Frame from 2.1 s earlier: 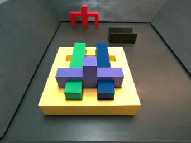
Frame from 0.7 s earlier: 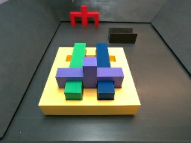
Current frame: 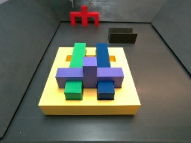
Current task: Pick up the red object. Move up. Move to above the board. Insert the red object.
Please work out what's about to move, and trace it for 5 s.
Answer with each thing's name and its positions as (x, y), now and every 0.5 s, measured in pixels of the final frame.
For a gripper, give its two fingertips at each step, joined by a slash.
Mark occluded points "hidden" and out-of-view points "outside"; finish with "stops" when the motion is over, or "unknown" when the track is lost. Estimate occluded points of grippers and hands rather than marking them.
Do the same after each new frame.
red three-pronged block: (84, 16) (84, 16) (84, 16) (84, 15) (84, 14) (83, 12) (82, 9) hidden hidden hidden hidden
robot gripper: (73, 7)/(89, 7) (74, 9)/(91, 10) (78, 10)/(89, 11) (80, 9)/(88, 10) (80, 9)/(87, 9) (79, 6)/(86, 7) (78, 2)/(86, 3) outside outside outside outside

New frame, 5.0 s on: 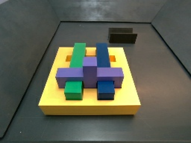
red three-pronged block: hidden hidden (89, 4) (88, 15) (90, 25) (93, 32) (90, 32) (87, 33) (88, 34) (90, 35) (91, 35)
robot gripper: outside outside outside outside (82, 15)/(98, 15) (84, 23)/(100, 23) (81, 24)/(97, 23) (78, 24)/(94, 24) (79, 25)/(95, 25) (81, 26)/(97, 26) (82, 27)/(98, 27)

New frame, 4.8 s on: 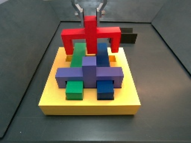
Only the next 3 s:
red three-pronged block: (91, 35) (90, 35) (90, 36) (90, 36) (89, 42) (91, 46) (91, 50)
robot gripper: (83, 27)/(98, 27) (82, 27)/(97, 27) (81, 27)/(96, 27) (82, 28)/(97, 27) (81, 35)/(96, 34) (84, 38)/(98, 38) (84, 43)/(98, 43)

